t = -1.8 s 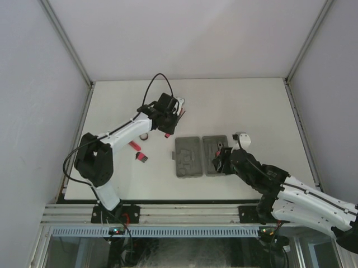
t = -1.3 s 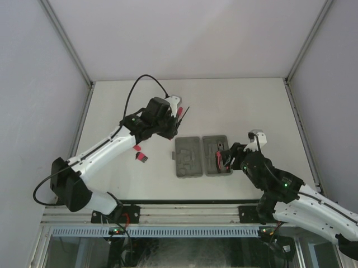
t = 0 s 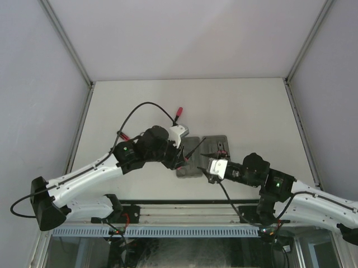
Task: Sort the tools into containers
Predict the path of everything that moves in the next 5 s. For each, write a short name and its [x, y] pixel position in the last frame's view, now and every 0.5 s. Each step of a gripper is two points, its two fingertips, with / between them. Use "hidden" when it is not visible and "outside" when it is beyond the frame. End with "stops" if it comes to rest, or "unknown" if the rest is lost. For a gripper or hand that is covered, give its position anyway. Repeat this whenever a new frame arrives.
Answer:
red-handled screwdriver: [189, 156] [189, 162] [190, 165] [192, 165] [193, 165] [193, 160] [196, 148] [194, 149] [190, 155] stops
robot's left gripper: [183, 161]/[186, 163] [183, 167]/[185, 169] [182, 170]/[185, 172] [179, 163]/[187, 173] [172, 150]/[184, 159] [165, 140]/[179, 146] [173, 138]/[185, 144] [180, 138]/[192, 143] [187, 138]/[193, 142] [188, 140]/[190, 141] [187, 142]/[189, 143]
robot's right gripper: [197, 166]/[200, 155] [194, 164]/[192, 156] [191, 163]/[191, 162] [193, 162]/[193, 162] [195, 162]/[195, 162] [195, 160]/[195, 160] [195, 152]/[196, 151] [192, 156]/[192, 155] [189, 160]/[189, 160] [188, 162]/[192, 157] [196, 154]/[202, 149]

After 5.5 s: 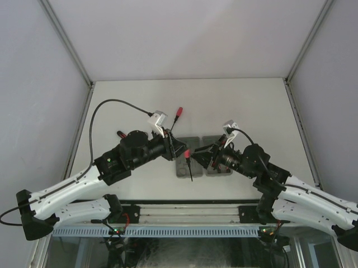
red-handled screwdriver: [188, 159] [189, 161] [189, 161] [194, 158] [211, 157] [216, 144] [211, 147] [207, 149] stops
robot's left gripper: [187, 143]/[190, 145] [189, 145]/[192, 147] [189, 146]/[192, 147] [179, 138]/[190, 141] [156, 137]/[168, 137] [147, 144]/[160, 144] [146, 147]/[159, 149] stops
robot's right gripper: [190, 154]/[195, 150] [187, 155]/[191, 151] [187, 153]/[189, 151] [193, 150]/[195, 149] [212, 149]/[215, 149] [217, 136]/[220, 136] [210, 141]/[213, 141] [207, 143]/[210, 143] stops

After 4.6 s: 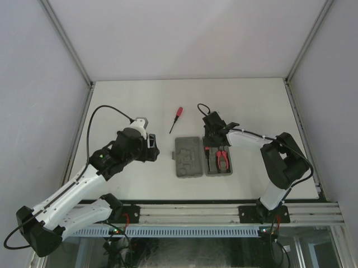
robot's left gripper: [144, 149]/[158, 151] [145, 150]/[158, 151] [146, 150]/[159, 152] [146, 150]/[159, 151] [141, 144]/[155, 145] [138, 143]/[152, 144] [138, 143]/[152, 144] [138, 143]/[152, 144] [138, 143]/[152, 144] [138, 143]/[152, 144] [136, 141]/[150, 141]

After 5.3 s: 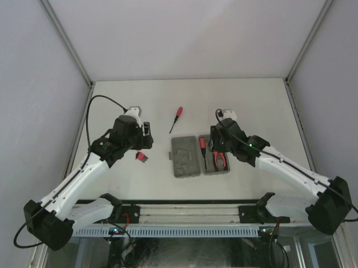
red-handled screwdriver: [177, 117] [177, 117] [177, 117] [177, 117] [177, 117] [177, 117] [177, 117] [176, 116] [173, 104] [163, 109] [157, 137]
robot's left gripper: [138, 140]/[152, 140] [149, 115]/[163, 116] [154, 104]/[167, 104] [164, 106]/[175, 108] [170, 108]/[181, 110] [175, 110]/[183, 111] [176, 112]/[183, 114] [178, 114]/[181, 114] [176, 94]/[179, 95] [163, 103]/[165, 103] [155, 129]/[157, 129]
robot's right gripper: [210, 144]/[218, 143] [217, 158]/[226, 157] [218, 162]/[226, 162] [221, 165]/[230, 165] [221, 166]/[229, 166] [221, 167]/[229, 167] [221, 167]/[230, 167] [221, 167]/[230, 167] [224, 162]/[232, 163] [222, 151]/[229, 152] [186, 157]/[194, 155]

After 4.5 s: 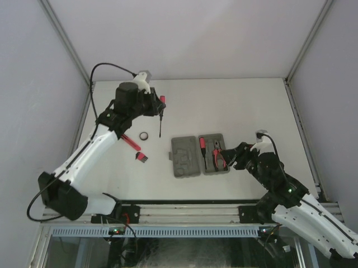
red-handled screwdriver: [162, 112] [157, 139] [166, 149] [171, 149] [182, 145] [194, 144] [197, 152] [198, 157] [198, 156] [197, 155] [193, 150]
robot's left gripper: [162, 104]/[165, 105] [155, 130]/[158, 130] [166, 142]/[168, 143] [168, 142]/[170, 143] [160, 139]/[166, 141] [156, 139]/[163, 142] [161, 142]/[170, 145] [177, 151]/[186, 157] [185, 158]/[192, 164] [189, 160]/[191, 162] [185, 156]/[187, 157]
robot's right gripper: [221, 151]/[228, 152] [184, 158]/[192, 155] [162, 154]/[168, 150] [165, 151]/[166, 151] [182, 141]/[184, 141] [191, 141]/[192, 140] [194, 157]/[194, 155] [197, 155]/[197, 154] [198, 155]/[197, 154] [197, 155]/[197, 154] [200, 161]/[200, 151]

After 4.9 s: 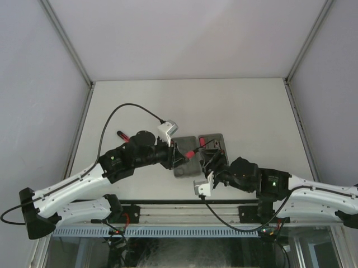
red-handled screwdriver: [194, 152] [180, 139] [178, 136] [179, 137] [181, 138] [182, 138] [191, 135] [207, 139] [213, 149] [213, 150] [211, 154]
robot's left gripper: [185, 157]/[187, 158] [172, 145]/[175, 147] [169, 144]/[172, 145] [172, 145]/[174, 146] [174, 145]/[176, 147] [176, 146]/[178, 147] [175, 146]/[180, 150] [171, 145]/[178, 150] [165, 148]/[174, 150] [158, 151]/[168, 152] [155, 153]/[167, 155]
robot's right gripper: [200, 160]/[199, 151] [196, 163]/[203, 150] [194, 148]/[200, 146] [185, 138]/[188, 140] [181, 139]/[183, 141] [181, 140]/[182, 141] [188, 138]/[189, 138] [206, 142]/[206, 142] [214, 153]/[215, 153] [214, 153]/[215, 153] [212, 156]/[213, 156]

